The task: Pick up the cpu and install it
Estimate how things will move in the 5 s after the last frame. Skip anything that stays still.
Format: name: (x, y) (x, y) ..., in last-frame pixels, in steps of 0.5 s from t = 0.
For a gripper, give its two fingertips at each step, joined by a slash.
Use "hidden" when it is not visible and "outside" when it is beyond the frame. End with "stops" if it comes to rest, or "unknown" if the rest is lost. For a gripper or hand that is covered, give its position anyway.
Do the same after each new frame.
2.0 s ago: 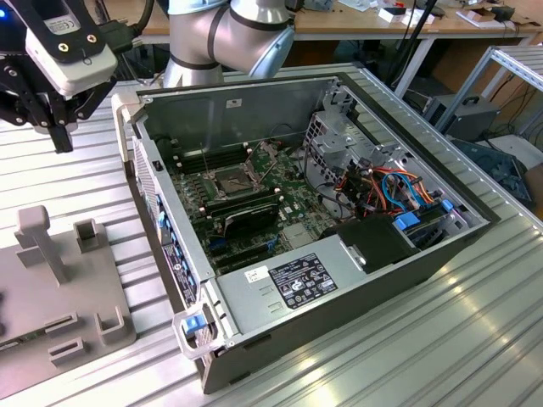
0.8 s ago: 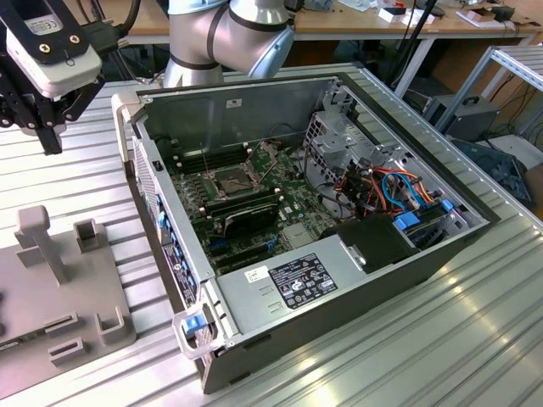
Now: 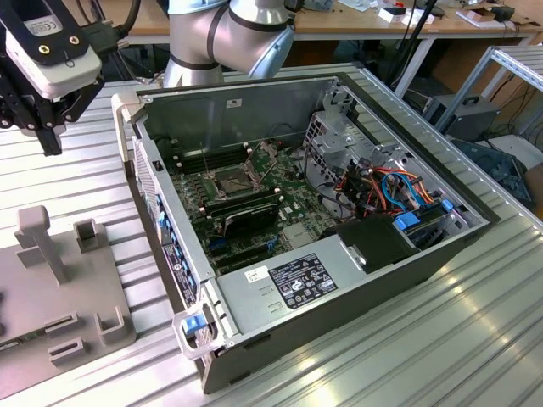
gripper: (55, 152)/(54, 152) (54, 153)/(54, 154) (53, 154)/(53, 155) (52, 155)/(51, 155) (51, 155)/(50, 155) (49, 156)/(48, 156) (46, 156)/(46, 156) (45, 156)/(44, 156) (45, 156)/(44, 157) (41, 157)/(40, 157) (33, 159)/(33, 159)

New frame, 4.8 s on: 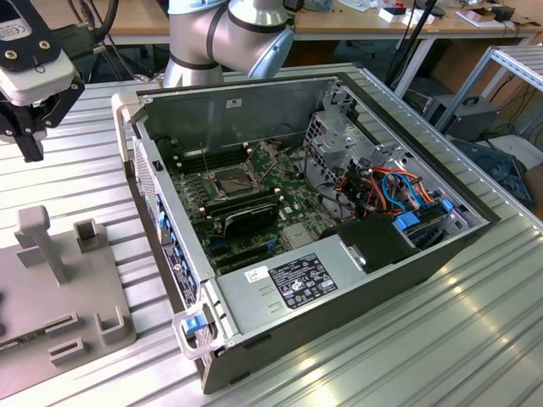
gripper: (36, 158)/(36, 158) (28, 160)/(27, 160) (15, 162)/(14, 162) (4, 164)/(3, 164) outside outside outside outside outside outside outside

